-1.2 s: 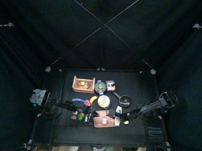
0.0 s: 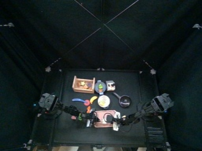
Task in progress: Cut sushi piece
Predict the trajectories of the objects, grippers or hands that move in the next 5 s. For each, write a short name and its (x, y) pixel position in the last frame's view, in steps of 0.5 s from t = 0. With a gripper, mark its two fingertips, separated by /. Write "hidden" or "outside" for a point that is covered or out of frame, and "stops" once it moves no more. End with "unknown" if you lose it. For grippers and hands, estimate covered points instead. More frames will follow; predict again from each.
robot's left gripper: (100, 121)/(99, 124) (101, 122)/(100, 125) (101, 122)/(100, 125) (101, 122)/(100, 125) (101, 122)/(100, 124) (101, 121)/(100, 124) (101, 121)/(100, 124) (101, 121)/(100, 124) (101, 121)/(100, 123) (101, 121)/(100, 123) (101, 118)/(101, 120)

